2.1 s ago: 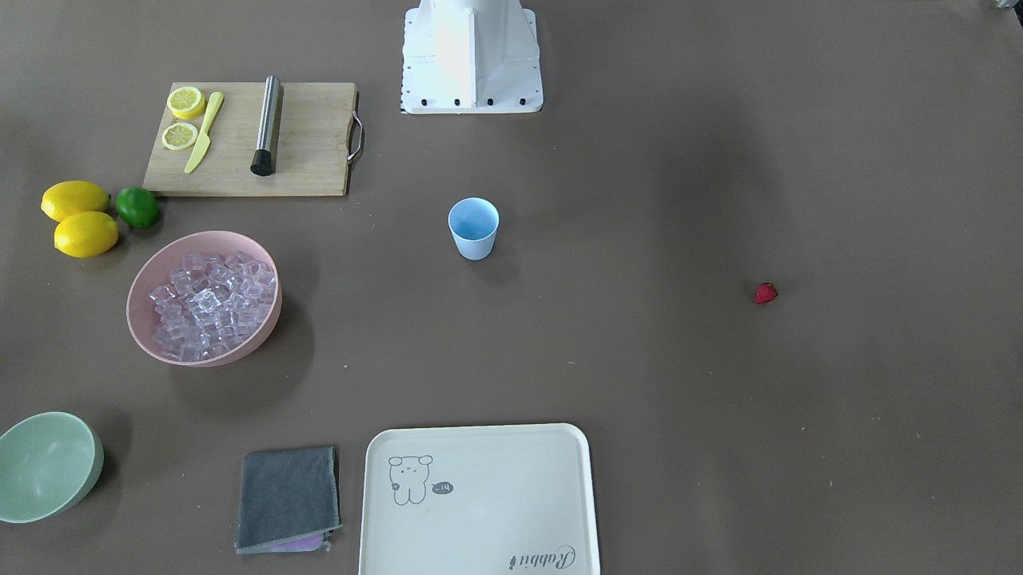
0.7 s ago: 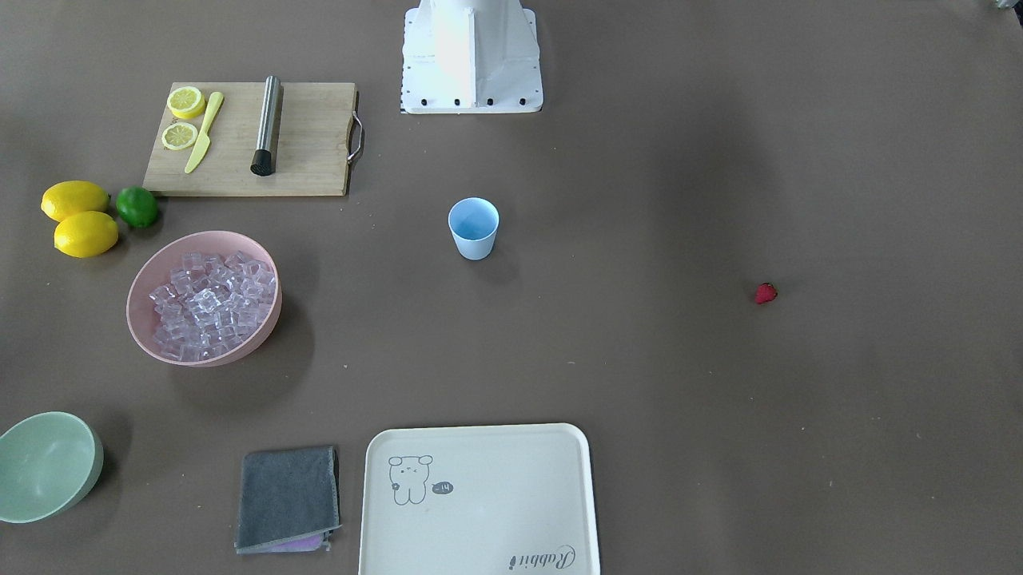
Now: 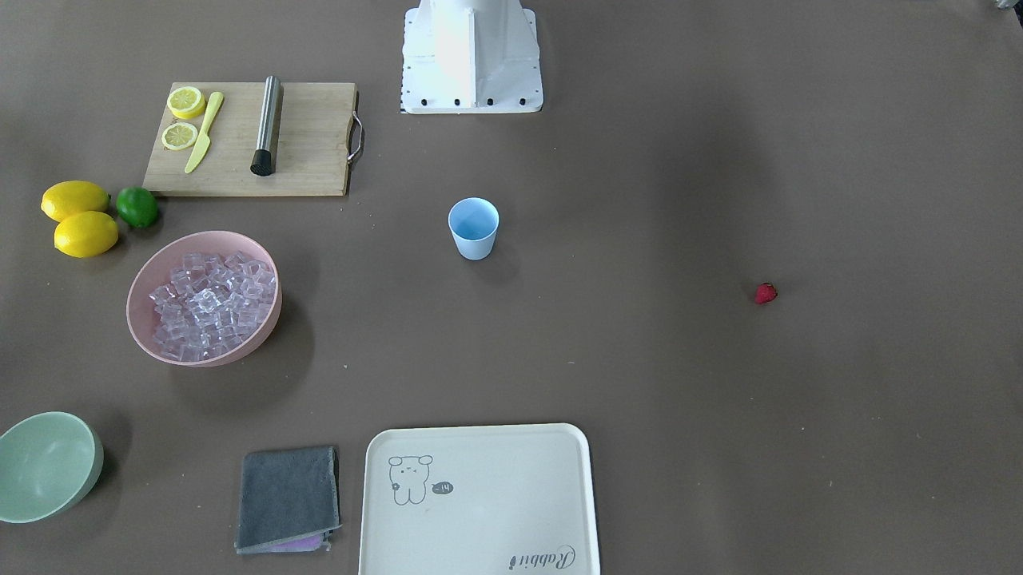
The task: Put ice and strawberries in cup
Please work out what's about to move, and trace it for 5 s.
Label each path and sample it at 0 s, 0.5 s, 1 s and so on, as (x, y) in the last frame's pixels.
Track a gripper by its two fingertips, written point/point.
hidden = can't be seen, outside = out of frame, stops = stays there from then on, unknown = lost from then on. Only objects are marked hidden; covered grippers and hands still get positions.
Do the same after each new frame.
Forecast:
clear ice cube: (205, 302) (205, 302) (205, 302) (205, 302) (205, 302) (205, 302) (205, 302) (205, 302) (211, 297) (266, 253) (322, 227)
robot's right gripper: outside outside outside outside (162, 262)/(97, 296) (244, 265)/(197, 296) (225, 287)/(184, 314) (222, 292)/(182, 317) (217, 296)/(194, 310) (230, 276)/(215, 286) (380, 201)/(365, 208)

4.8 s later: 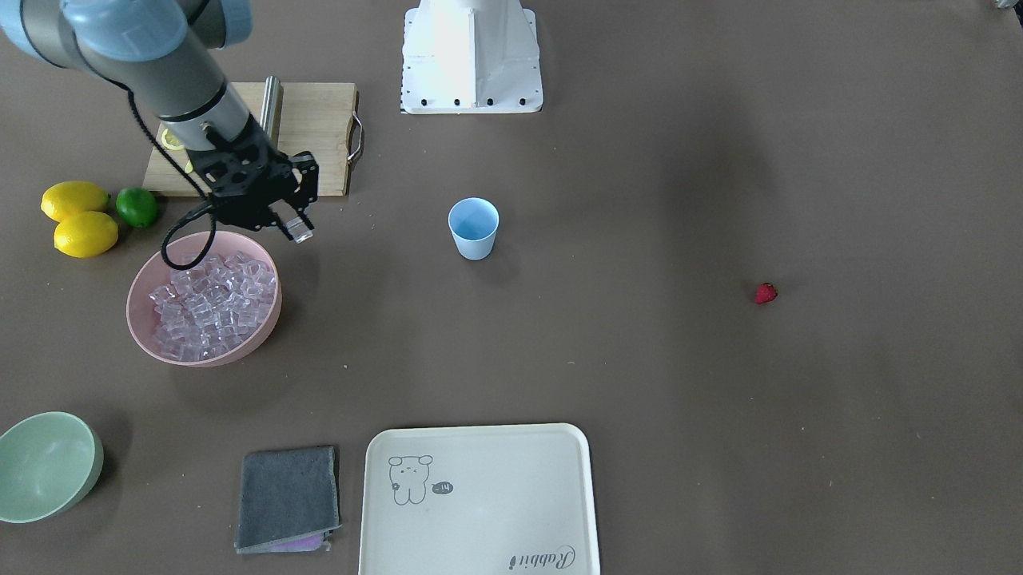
clear ice cube: (297, 228) (355, 226) (412, 223) (469, 221) hidden hidden hidden hidden hidden hidden hidden
robot's right gripper: (306, 230)/(290, 239) (447, 180)/(432, 185) (483, 190)/(468, 194) (484, 198)/(468, 203) (480, 204)/(430, 216) (350, 241)/(297, 255) (260, 251)/(207, 266) (228, 260)/(174, 272) (228, 262)/(178, 275) (220, 260)/(178, 272) (213, 257)/(181, 266)

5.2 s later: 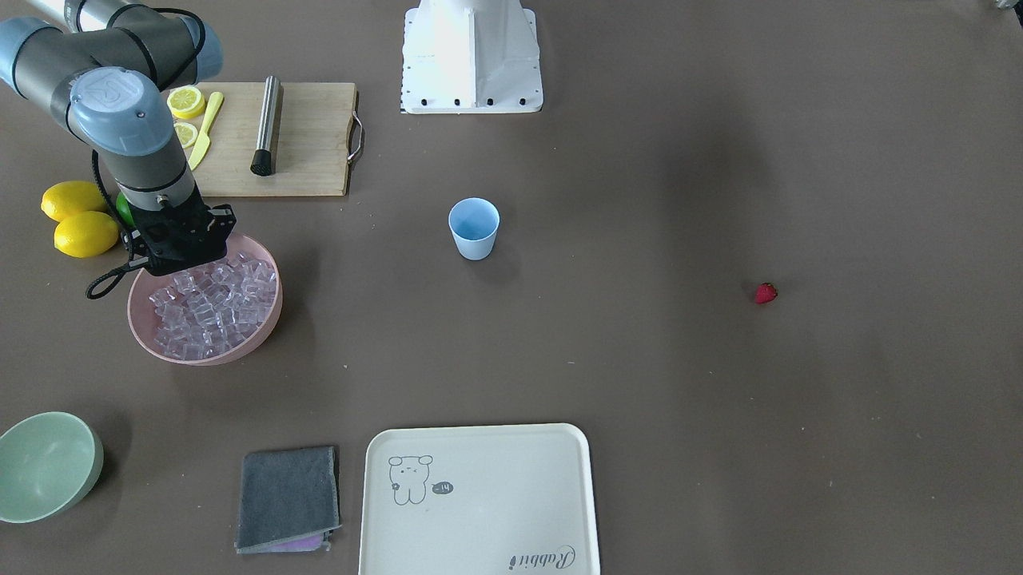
clear ice cube: hidden hidden hidden (279, 221) (371, 208) (464, 194) (474, 226) stops
robot's right gripper: (207, 258)/(188, 264) (204, 260)/(186, 265) (207, 242)/(188, 248) (297, 214)/(278, 220) (440, 187)/(423, 192) (478, 191)/(461, 196) (489, 191)/(470, 196) (497, 187)/(463, 196) (471, 196)/(436, 205) (380, 223)/(335, 228) (306, 241)/(257, 253)

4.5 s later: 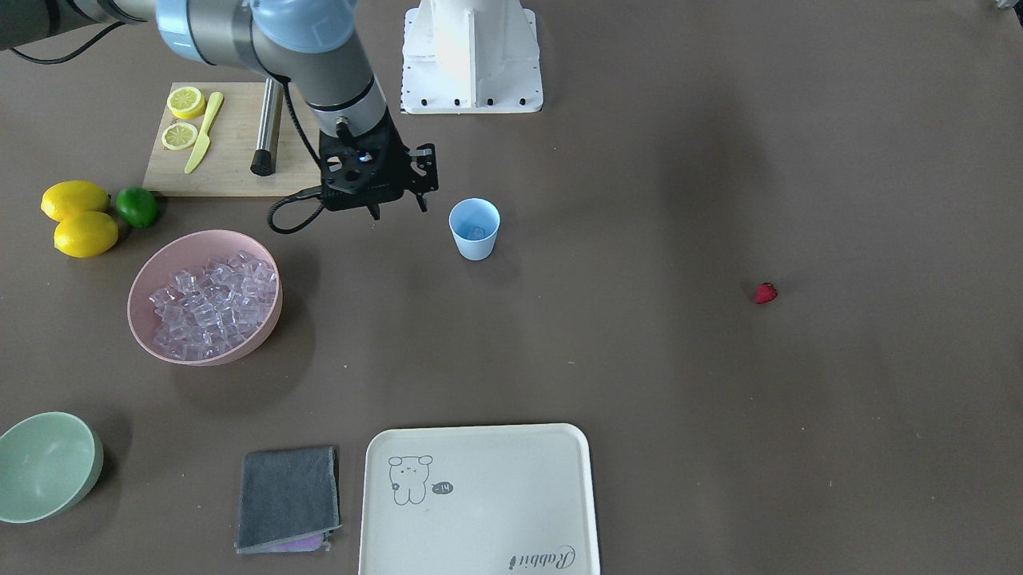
clear ice cube: (184, 283) hidden hidden hidden hidden hidden hidden hidden hidden (308, 230) (418, 214)
robot's right gripper: (379, 223)/(334, 228) (305, 242)/(256, 253) (243, 264)/(195, 281) (220, 276)/(173, 293) (211, 272)/(165, 289) (213, 271)/(172, 288) (208, 275)/(173, 289) (195, 281)/(180, 287) (196, 273)/(179, 279) (344, 214)/(328, 218) (464, 207)/(450, 210)

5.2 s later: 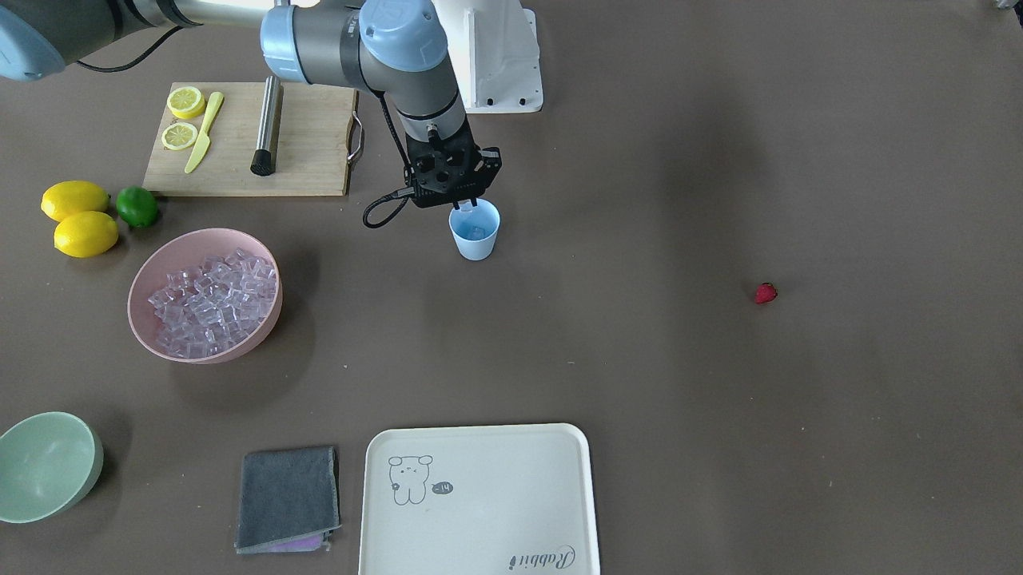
clear ice cube: (465, 208) (471, 218) (477, 227) stops
red strawberry: (766, 294) (766, 294) (766, 294) (766, 294) (766, 294) (764, 291) (754, 280) (745, 269) (659, 239) (537, 200) (485, 192)
robot's left gripper: outside outside/(987, 198) (912, 262)/(863, 257) (833, 290)/(787, 283) (790, 311)/(748, 303) (783, 307)/(745, 299) (782, 302)/(755, 296) (771, 278)/(756, 275) (657, 254)/(642, 253) (527, 204)/(511, 204) (490, 200)/(474, 200)
robot's right gripper: (477, 202)/(463, 205) (483, 204)/(456, 209) (432, 204)/(372, 216) (309, 203)/(246, 219) (248, 203)/(183, 220) (242, 203)/(178, 220) (243, 204)/(178, 220) (242, 203)/(177, 220) (213, 208)/(147, 226) (107, 205)/(37, 227) (74, 204)/(2, 226)

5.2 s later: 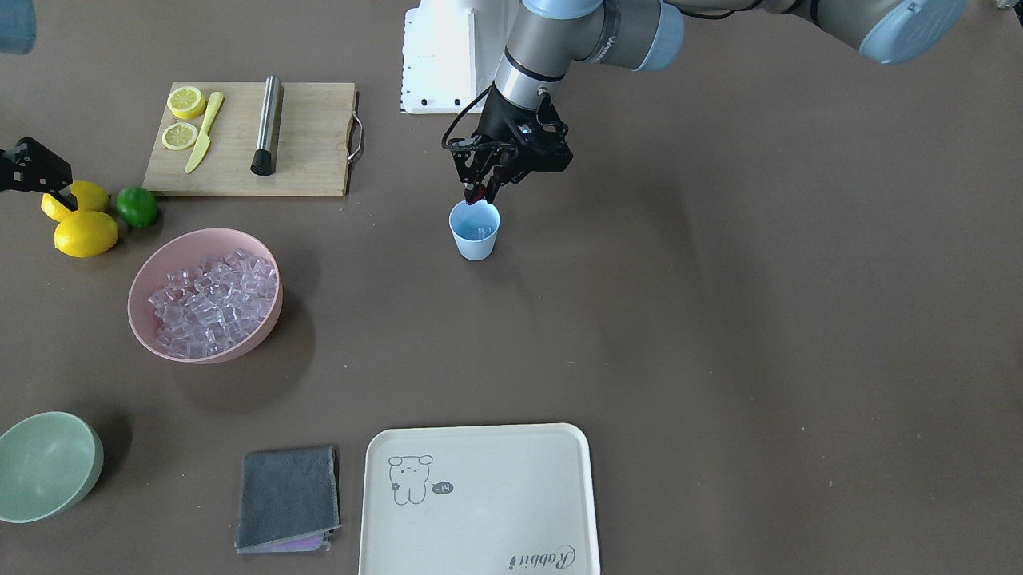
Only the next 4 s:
red strawberry: (476, 195) (471, 212) (465, 229) stops
robot's left gripper: (486, 203)/(469, 202) (517, 202)/(467, 201) (649, 206)/(586, 205) (918, 226)/(846, 216) outside outside stops
robot's right gripper: (73, 206)/(1, 228) (69, 205)/outside (19, 208)/outside outside outside outside outside stops

